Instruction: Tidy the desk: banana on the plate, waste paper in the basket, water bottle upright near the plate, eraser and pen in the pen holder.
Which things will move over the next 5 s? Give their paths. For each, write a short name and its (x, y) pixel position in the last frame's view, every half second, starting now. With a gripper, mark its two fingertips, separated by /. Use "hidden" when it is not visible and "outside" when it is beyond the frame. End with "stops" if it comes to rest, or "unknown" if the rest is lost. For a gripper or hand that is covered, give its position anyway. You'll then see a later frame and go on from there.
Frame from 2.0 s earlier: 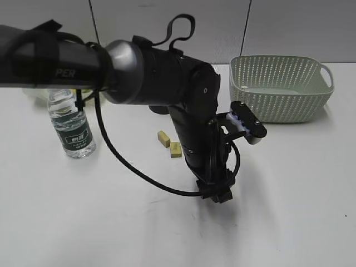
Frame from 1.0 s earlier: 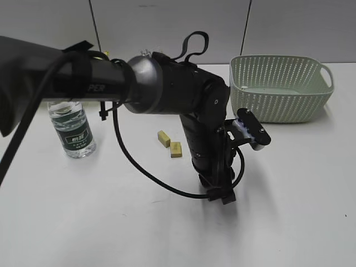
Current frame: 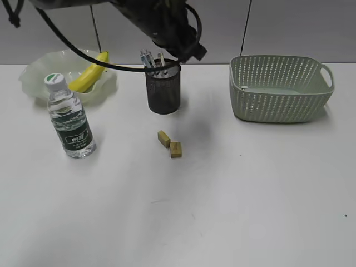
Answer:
yellow eraser: hidden (155, 51) (163, 66) (165, 66) hidden hidden (160, 100) stops
robot's left gripper: (184, 48)/(191, 53) (154, 45)/(162, 46) (164, 60)/(171, 62) (165, 58)/(172, 59) (163, 56)/(175, 57) outside outside outside stops
robot's right gripper: outside outside outside outside outside outside outside outside outside (303, 58)/(321, 44) (208, 70)/(222, 58)

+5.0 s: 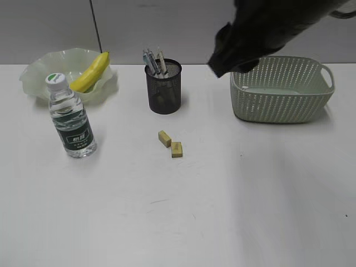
yellow eraser: (164, 139) (164, 139) (164, 139) hidden hidden (150, 28) (166, 37) hidden hidden hidden hidden
robot's right gripper: (215, 67)/(230, 54) (160, 93)/(176, 81) (153, 129)/(171, 118) (157, 144)/(169, 136) (157, 118)/(162, 116) (148, 25)/(153, 22) (159, 38)/(165, 37) (160, 65)/(165, 64) (157, 59)/(180, 53) outside outside

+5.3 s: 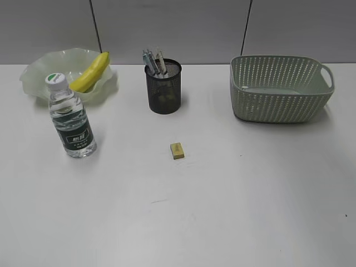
yellow eraser: (177, 151) (177, 151) (177, 151) (177, 151) (177, 151) (177, 151) (177, 151) (177, 151) (176, 148) (176, 114) (173, 59)
robot's left gripper: outside outside outside outside (41, 100)/(58, 104) (145, 117)/(165, 119) (162, 132)/(183, 130) (164, 150)/(185, 148) (166, 155)/(183, 153) (181, 115)/(190, 114) (165, 60)/(174, 58)

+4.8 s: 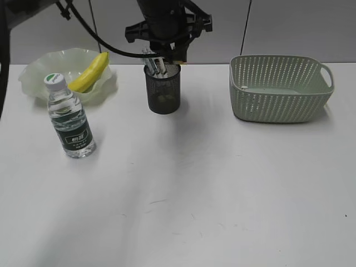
yellow eraser: (177, 57) (165, 61) hidden hidden hidden (159, 92) stops
robot's left gripper: (173, 60)/(183, 59) (162, 60)/(170, 58) (157, 62)/(174, 60) (137, 27)/(159, 25) outside outside outside outside stops

